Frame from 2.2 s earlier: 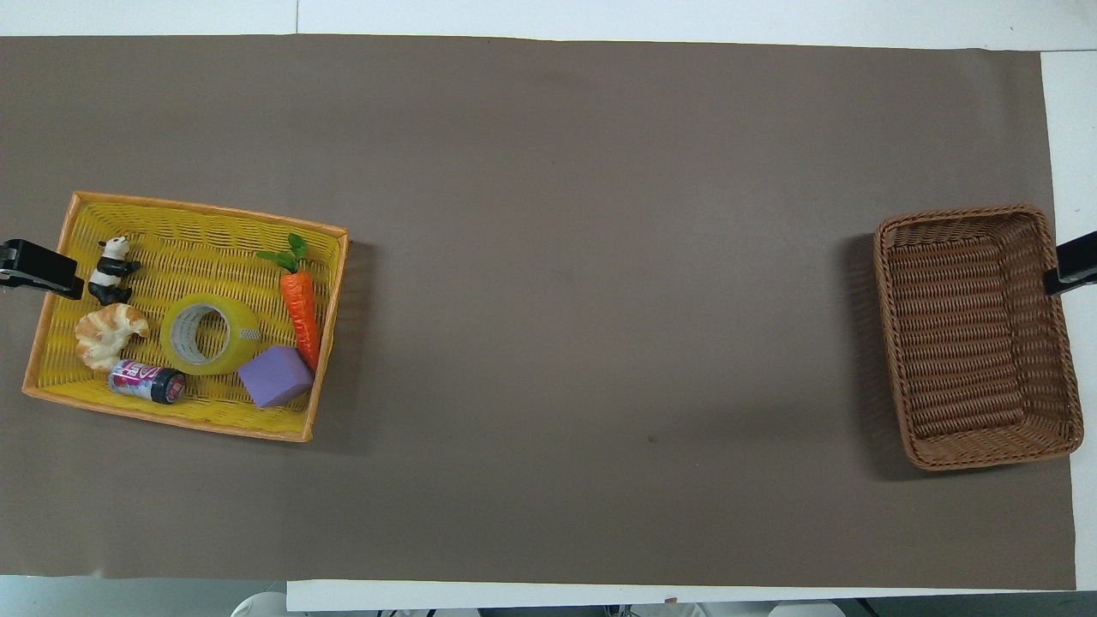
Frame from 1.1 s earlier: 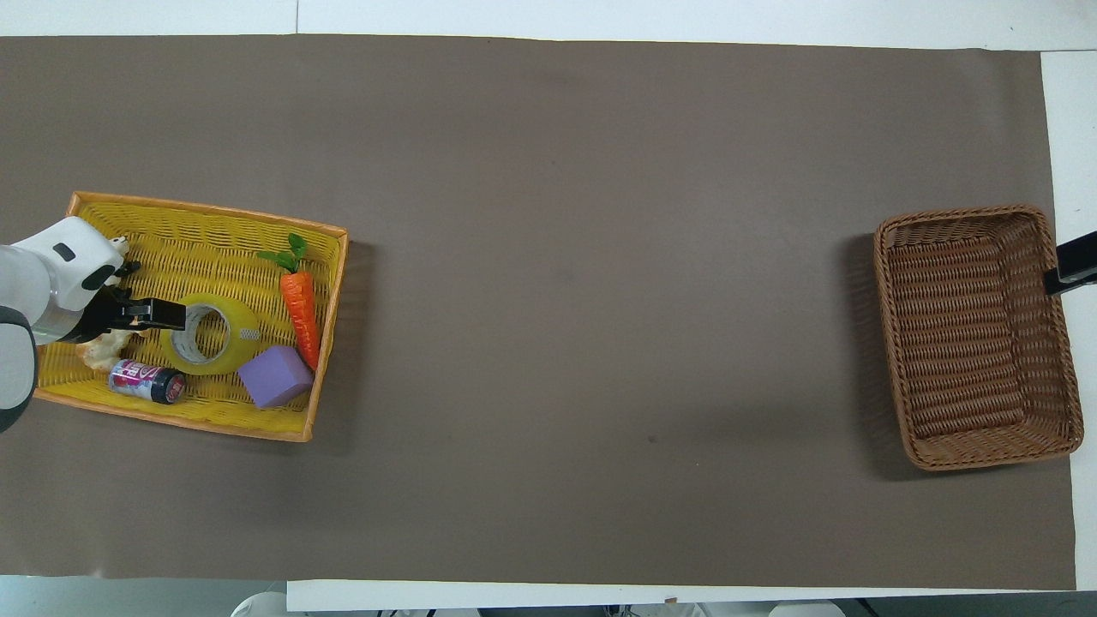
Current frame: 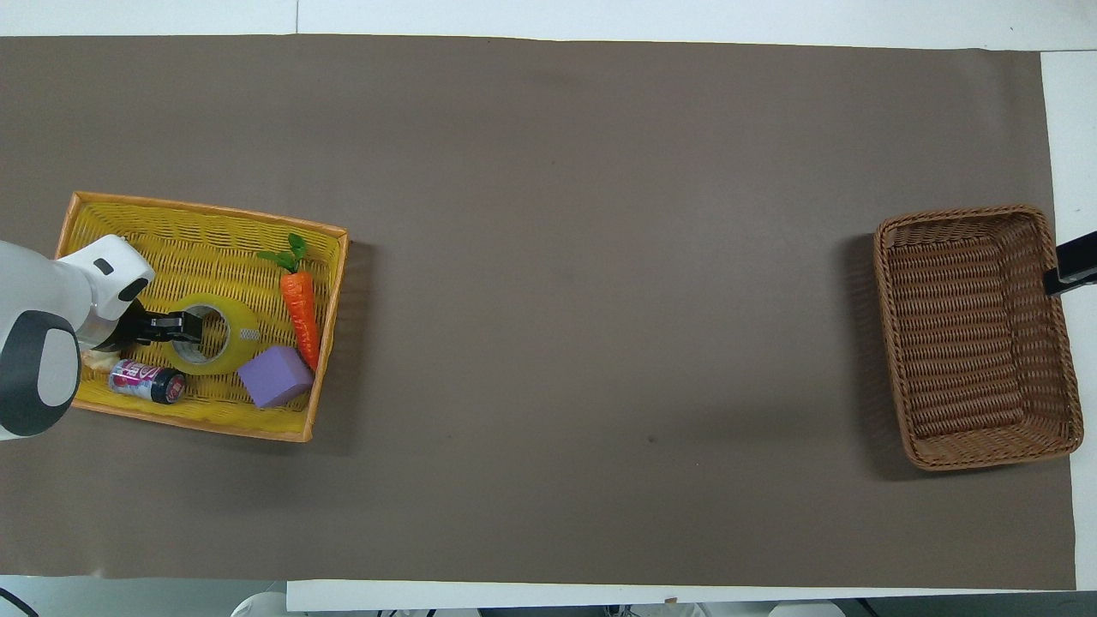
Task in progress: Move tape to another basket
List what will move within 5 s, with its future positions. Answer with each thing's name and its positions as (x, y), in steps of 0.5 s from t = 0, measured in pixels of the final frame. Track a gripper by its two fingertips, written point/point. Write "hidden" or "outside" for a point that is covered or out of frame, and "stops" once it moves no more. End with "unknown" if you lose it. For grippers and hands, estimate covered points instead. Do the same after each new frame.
yellow tape roll: (211, 334) (211, 334) (208, 317) (249, 289) (447, 305) (541, 337) (553, 327) (559, 315) stops
robot's left gripper: (193, 334)/(146, 336) (202, 336)/(163, 338) (186, 330)/(171, 330) (204, 289)/(188, 292) (448, 318)/(432, 323) (514, 351)/(499, 355) (526, 332)/(510, 336) (531, 325)/(515, 330) (536, 318)/(520, 323) stops
robot's right gripper: outside/(1053, 284) outside/(1053, 284) outside/(1055, 284) outside/(1056, 285) outside/(1056, 285) outside/(1032, 298) (927, 261)/(870, 258) (748, 271)/(715, 255) (660, 278)/(637, 272) (608, 301)/(584, 293) (607, 301)/(584, 294)

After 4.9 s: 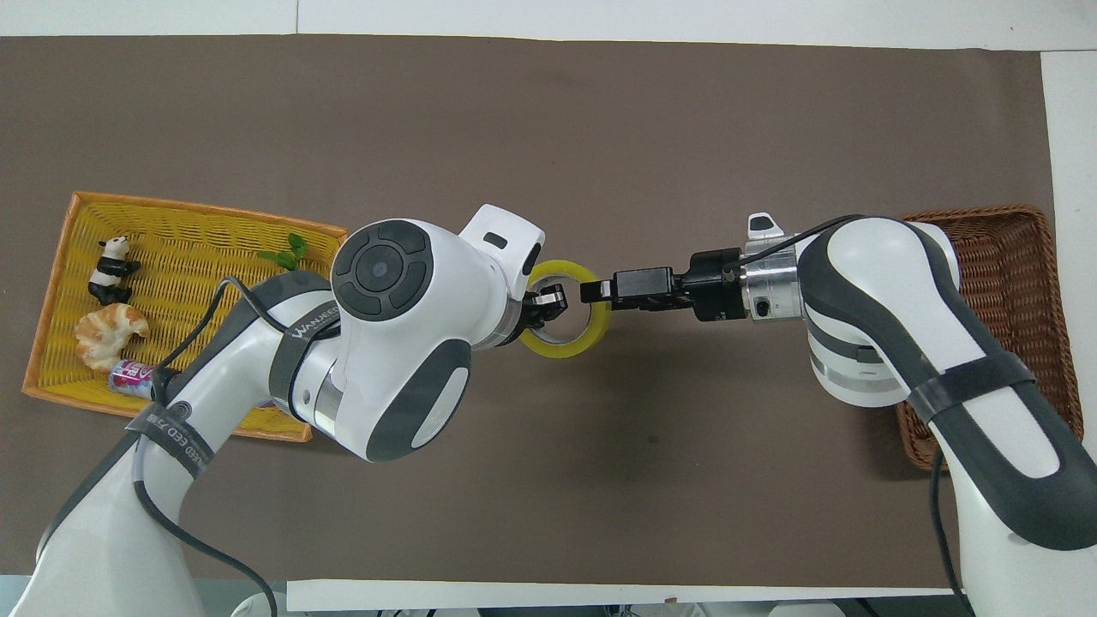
yellow tape roll: (560, 310) (560, 308) (559, 307) (559, 307) (560, 304) (768, 293) (992, 322) (983, 336) (962, 338) stops
robot's left gripper: (536, 318)/(520, 323) (535, 317)/(519, 322) (534, 316)/(519, 321) (545, 307)/(509, 320) (466, 234)/(400, 269) (300, 188)/(236, 225) (105, 199)/(39, 224) (44, 209)/outside (68, 210)/outside (66, 243)/outside (104, 251)/(5, 248)
robot's right gripper: (608, 301)/(584, 293) (604, 301)/(583, 295) (598, 301)/(583, 297) (597, 305)/(582, 300) (611, 305)/(596, 302) (796, 299)/(791, 295) (1030, 323)/(1031, 325) (1013, 330)/(1016, 336) (989, 338)/(991, 344) (985, 337)/(984, 345) (1068, 289)/(1039, 315)

